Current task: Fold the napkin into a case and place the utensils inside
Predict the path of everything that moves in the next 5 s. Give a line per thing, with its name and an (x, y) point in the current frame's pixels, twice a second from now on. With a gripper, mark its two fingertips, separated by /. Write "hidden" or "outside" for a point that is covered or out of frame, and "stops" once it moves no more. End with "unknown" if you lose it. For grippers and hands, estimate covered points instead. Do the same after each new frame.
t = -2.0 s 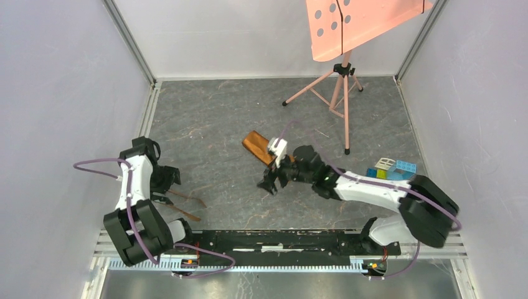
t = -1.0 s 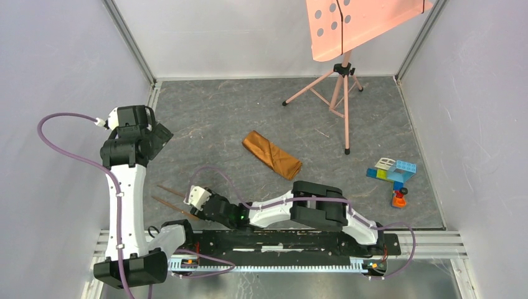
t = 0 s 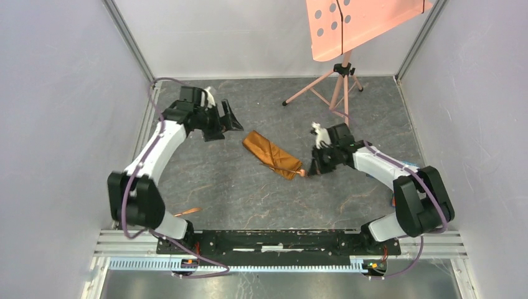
copper fork: (284, 168) (294, 172) (299, 167) (296, 164) (290, 161) (284, 154) (279, 151) stops
robot's left gripper: (225, 136)/(242, 129) (242, 139)/(256, 133) (248, 139)/(256, 135) (250, 143)/(253, 141) (250, 143)/(253, 142) (251, 143)/(253, 143) (251, 144)/(253, 143) (248, 144)/(256, 142) (212, 148)/(232, 141) (170, 216)/(174, 192) (173, 226)/(168, 206)
robot's right gripper: (307, 174)/(307, 174) (317, 179)/(317, 179) (322, 175)/(322, 175) (319, 173)/(319, 173) (313, 169)/(313, 169) (305, 160)/(305, 160) (300, 159)/(300, 159) (298, 158)/(303, 160) (300, 152)/(313, 149) (286, 177)/(296, 169) (286, 179)/(295, 170)

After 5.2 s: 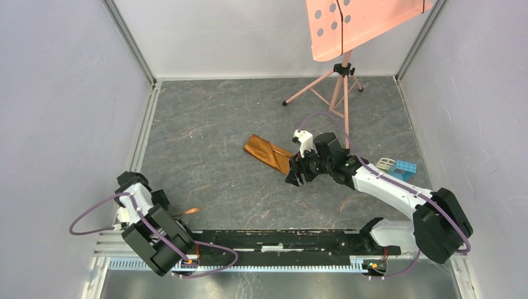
copper knife: (172, 216) (185, 197) (202, 176) (213, 166) (214, 169) (214, 171) (220, 168) (224, 168) (231, 168) (272, 166) (302, 164)
robot's left gripper: (172, 221)/(167, 205) (168, 207)/(168, 206) (181, 188)/(181, 188) (214, 163)/(214, 163) (205, 168)/(211, 160) (206, 167)/(206, 167) (213, 161)/(213, 161) (216, 162)/(216, 162) (217, 162)/(220, 157) (236, 149)/(246, 137) (245, 145)/(256, 139)
robot's right gripper: (286, 180)/(295, 172) (286, 179)/(296, 171) (284, 179)/(294, 171) (275, 182)/(286, 174) (274, 179)/(286, 171) (268, 182)/(279, 173) (247, 189)/(255, 183) (238, 178)/(240, 176) (242, 176)/(242, 176) (303, 161)/(303, 161) (317, 175)/(317, 175)

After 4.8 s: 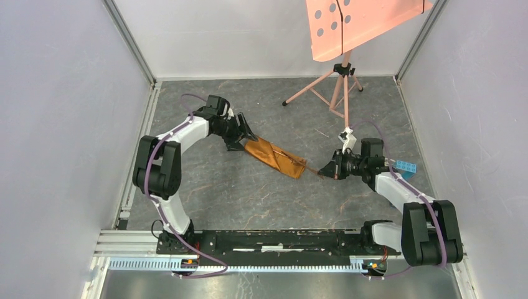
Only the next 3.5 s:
copper knife: (301, 164) (303, 164) (300, 168) (292, 166) (283, 164) (275, 163) stops
robot's left gripper: (246, 149)/(257, 140) (240, 150)/(252, 145) (240, 149)/(247, 146) (243, 151)/(247, 149) (243, 152)/(247, 150) (245, 153)/(247, 152) (244, 154)/(250, 151) (228, 129)/(242, 126)
robot's right gripper: (318, 172)/(318, 172) (320, 171)/(320, 171) (318, 175)/(318, 175) (310, 179)/(310, 179) (298, 173)/(298, 173) (291, 168)/(291, 168) (290, 169)/(291, 168) (294, 151)/(307, 144)

